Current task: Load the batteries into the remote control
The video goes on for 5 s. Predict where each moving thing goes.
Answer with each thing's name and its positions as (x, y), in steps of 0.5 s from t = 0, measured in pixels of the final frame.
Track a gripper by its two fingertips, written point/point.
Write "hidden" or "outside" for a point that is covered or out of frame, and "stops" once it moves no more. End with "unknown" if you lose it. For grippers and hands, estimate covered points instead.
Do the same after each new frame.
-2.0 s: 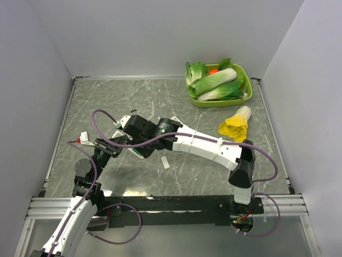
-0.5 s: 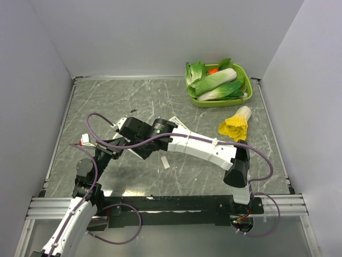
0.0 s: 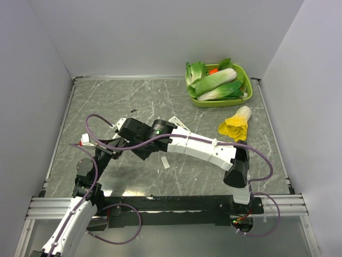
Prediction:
robot's right gripper: (141, 154)/(144, 150) (140, 152)/(145, 145) (152, 151)/(153, 150) (146, 153)/(146, 153) (145, 154)/(145, 154) (144, 155)/(144, 155) (145, 158)/(147, 154) (149, 155)/(155, 144) (147, 157)/(154, 152) (144, 154)/(151, 151) (143, 151)/(149, 148)

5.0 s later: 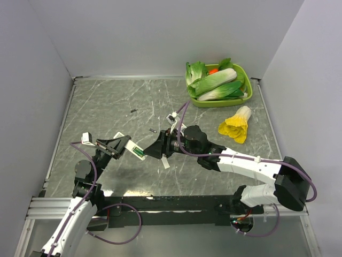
white remote with open battery compartment: (131, 146) (130, 146) (130, 146) (129, 146) (127, 145) (127, 145) (131, 148) (132, 150) (132, 151) (132, 152) (131, 154)
robot's left gripper: (129, 137)/(128, 136) (129, 137)/(128, 136) (129, 137)/(128, 136) (128, 137)/(127, 135) (126, 136)/(126, 135) (126, 135)/(125, 134) (130, 139)/(130, 138) (131, 140)/(131, 139) (132, 140)/(131, 139) (132, 141)/(132, 140) (129, 145)/(130, 144)
robot's right gripper: (143, 151)/(149, 148) (143, 152)/(146, 151) (142, 152)/(145, 151) (141, 152)/(144, 151) (139, 151)/(142, 150) (137, 151)/(138, 150) (137, 153)/(140, 151) (135, 151)/(138, 149) (136, 153)/(138, 152) (137, 155)/(142, 151) (156, 149)/(170, 141)

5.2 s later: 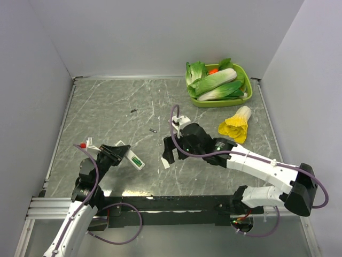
robot's right gripper: (163, 156)/(178, 148) (167, 172)/(178, 166) (163, 172)/(171, 168) (163, 172)/(171, 167) (163, 171)/(171, 167) (163, 170)/(169, 167) (163, 169)/(168, 167) (164, 168)/(168, 166) (162, 169)/(172, 163) stops

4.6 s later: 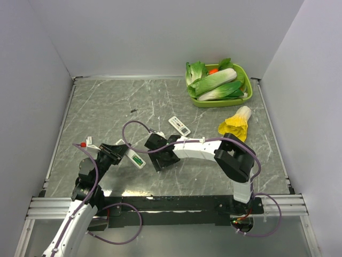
robot's right gripper: (159, 169)/(171, 163) (160, 168)/(171, 162) (163, 166)/(174, 161) (168, 164)/(178, 159) (167, 165)/(176, 161) (167, 166)/(174, 163) (168, 165)/(173, 163) (168, 164)/(172, 162) (173, 162)/(173, 162) (171, 155)/(178, 151) (158, 141)/(165, 136)

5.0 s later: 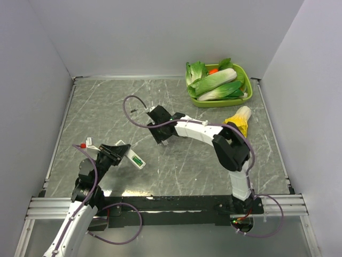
small white battery cover: (164, 141) (165, 141) hidden hidden hidden hidden hidden hidden hidden hidden (169, 148)
robot's right gripper: (158, 140)/(165, 136) (160, 143)/(166, 139) (163, 144)/(167, 142) (180, 159)/(185, 157) (176, 166)/(183, 163) (166, 167)/(174, 163) (170, 165)/(184, 159) (170, 167)/(185, 161) (166, 168)/(180, 162) (156, 162)/(170, 155) (154, 152)/(166, 144)

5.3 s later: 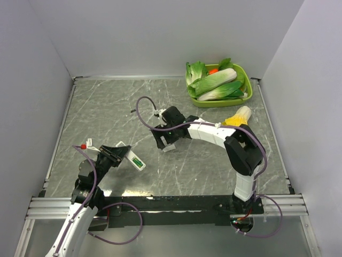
white remote with open battery compartment: (131, 156) (131, 156) (131, 156) (131, 156) (131, 156) (131, 155) (131, 155) (132, 155) (133, 151) (133, 149) (132, 147)
small white battery cover: (169, 148) (169, 148) (169, 150) (171, 153) (173, 155) hidden hidden hidden hidden hidden hidden
robot's left gripper: (128, 147)/(129, 146) (128, 147)/(129, 146) (128, 147)/(129, 146) (128, 147)/(129, 146) (128, 147)/(129, 146) (128, 147)/(129, 145) (129, 147)/(130, 145) (129, 146)/(130, 145) (131, 144)/(131, 142) (131, 139)/(132, 137) (130, 138)/(131, 136)
robot's right gripper: (158, 147)/(170, 139) (159, 150)/(170, 143) (161, 154)/(173, 147) (163, 157)/(175, 151) (166, 162)/(178, 154) (175, 162)/(184, 155) (175, 161)/(181, 155) (174, 161)/(180, 156) (176, 160)/(179, 157) (176, 161)/(179, 158) (169, 155)/(172, 152)

